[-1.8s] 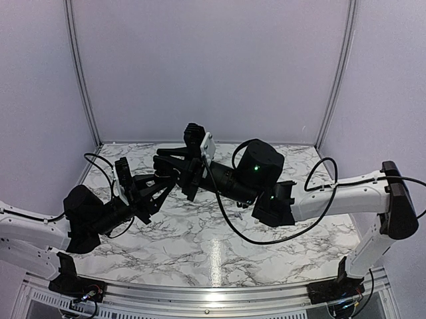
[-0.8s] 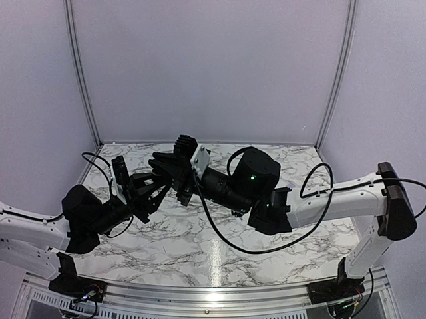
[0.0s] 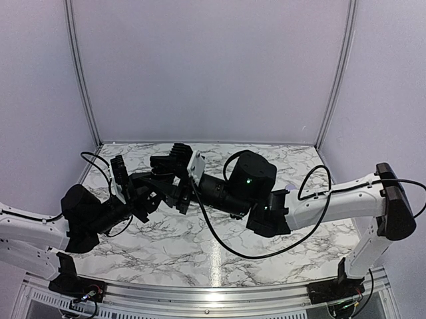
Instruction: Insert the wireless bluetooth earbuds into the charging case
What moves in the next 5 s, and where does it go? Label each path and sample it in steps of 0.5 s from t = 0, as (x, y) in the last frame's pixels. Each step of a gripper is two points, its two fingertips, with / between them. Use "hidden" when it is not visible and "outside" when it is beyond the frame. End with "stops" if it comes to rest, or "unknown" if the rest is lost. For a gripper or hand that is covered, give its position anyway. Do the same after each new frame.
black charging case: (161, 170) (161, 169) (165, 171) (169, 181) (172, 180) (173, 180) (173, 180) (172, 179) (174, 183) stops
robot's left gripper: (167, 172)/(171, 179) (166, 171)/(170, 178) (169, 175)/(172, 183) (173, 184)/(176, 193) (176, 185)/(178, 194) (177, 184)/(179, 193) (176, 183)/(178, 192) (176, 184)/(178, 193) (178, 187)/(180, 197) stops
robot's right gripper: (142, 179)/(151, 160) (140, 186)/(154, 155) (164, 150)/(181, 122) (172, 172)/(182, 139) (167, 187)/(176, 154) (165, 185)/(175, 155) (171, 179)/(180, 154) (172, 182)/(179, 155) (176, 176)/(183, 149) (175, 212)/(177, 177) (175, 215)/(178, 179)

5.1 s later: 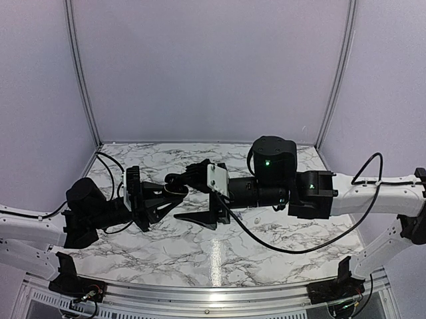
black charging case: (176, 185) (176, 181) (175, 180) (175, 179) (175, 178) (174, 176) (176, 177) stops
robot's left gripper: (179, 190)/(181, 199) (179, 186)/(181, 195) (178, 185)/(181, 193) (178, 184)/(181, 192) (177, 181)/(180, 189) (178, 181)/(181, 189) (178, 181)/(181, 190) stops
robot's right gripper: (175, 215)/(178, 178) (170, 210)/(175, 173) (171, 206)/(175, 175) (173, 210)/(176, 180) (174, 205)/(181, 173) (168, 205)/(175, 172) (171, 204)/(176, 176) (171, 206)/(176, 178) (172, 202)/(179, 175) (169, 200)/(177, 172) (173, 198)/(179, 176)

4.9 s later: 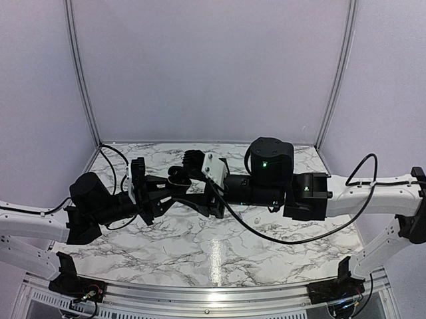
black charging case: (179, 177) (180, 178) (188, 196) (194, 206) (195, 211) (195, 213) (195, 215) (194, 216) (193, 217) (191, 214) (185, 199)
robot's left gripper: (181, 181)/(184, 190) (181, 182)/(184, 190) (189, 201)/(190, 209) (192, 212)/(192, 219) (194, 217)/(193, 224) (194, 220)/(193, 226) (194, 222)/(193, 228) (193, 223)/(193, 230) (192, 224)/(192, 230) (192, 223)/(192, 230) (189, 211)/(190, 218)
robot's right gripper: (173, 198)/(179, 175) (178, 202)/(181, 182) (197, 204)/(198, 189) (200, 211)/(200, 199) (199, 213)/(199, 201) (198, 215)/(198, 204) (198, 215)/(198, 205) (197, 216)/(197, 208) (199, 216)/(199, 212) (197, 218)/(197, 216) (198, 192)/(202, 173)

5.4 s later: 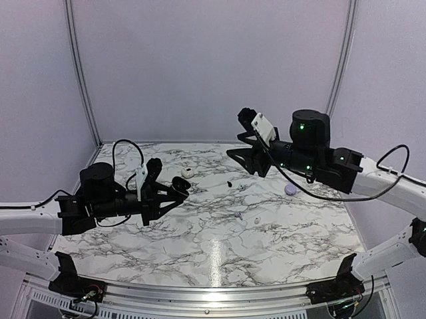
black earbud: (230, 184) (230, 184) (230, 184) (230, 184) (230, 184) (227, 183) (227, 183) (226, 183) (226, 183) (225, 182) (225, 174)
robot's right gripper: (228, 152)/(239, 138) (237, 175)/(245, 170) (228, 181)/(235, 177) (229, 189)/(235, 185) (230, 187)/(233, 184) (232, 185)/(233, 185) (227, 184)/(234, 179) (226, 186)/(231, 182) (226, 186)/(230, 183) (226, 185)/(229, 183) (227, 180)/(229, 178)

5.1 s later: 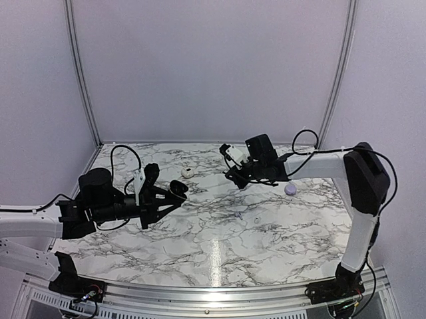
black charging case: (178, 190) (178, 203) (180, 212) (185, 214) (189, 217) (190, 220) (188, 217) (188, 214) stops
black earbud: (225, 173) (213, 194) (202, 226) hidden hidden hidden hidden hidden hidden hidden hidden
robot's left gripper: (177, 196)/(179, 203) (175, 206)/(177, 215) (177, 214)/(177, 224) (184, 218)/(184, 226) (187, 223)/(187, 231) (189, 223)/(189, 231) (188, 219)/(188, 226) stops
robot's right gripper: (227, 177)/(229, 175) (220, 189)/(221, 186) (208, 229)/(208, 225) (208, 225)/(208, 221) (210, 224)/(210, 219) (208, 228)/(208, 223) (213, 219)/(214, 214) (208, 231)/(208, 226) (206, 219)/(207, 214) (207, 217)/(207, 212) (204, 223)/(205, 218)

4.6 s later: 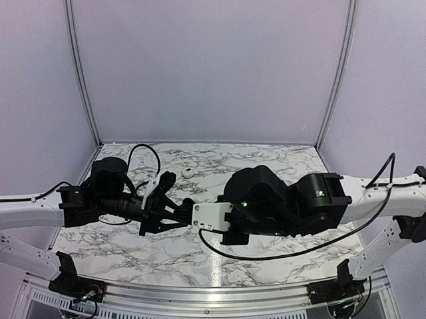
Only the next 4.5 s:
black charging case: (187, 210) (189, 213) (191, 219) (191, 222) (191, 222) (191, 224) (190, 226) (191, 228) (192, 231) (192, 233)
robot's left gripper: (187, 216)/(187, 223) (187, 219)/(187, 226) (189, 224)/(188, 231) (189, 228)/(187, 235) (188, 228)/(187, 236) (188, 229)/(187, 237) (188, 231)/(186, 238) (189, 233)/(187, 240) (189, 234)/(188, 241) (190, 238)/(188, 245)
robot's right gripper: (206, 219)/(206, 214) (204, 223)/(204, 219) (203, 229)/(203, 224) (206, 233)/(206, 228) (207, 238)/(206, 233) (208, 238)/(207, 233) (208, 236)/(208, 231) (206, 236)/(206, 231) (205, 239)/(204, 235) (204, 244)/(203, 239)

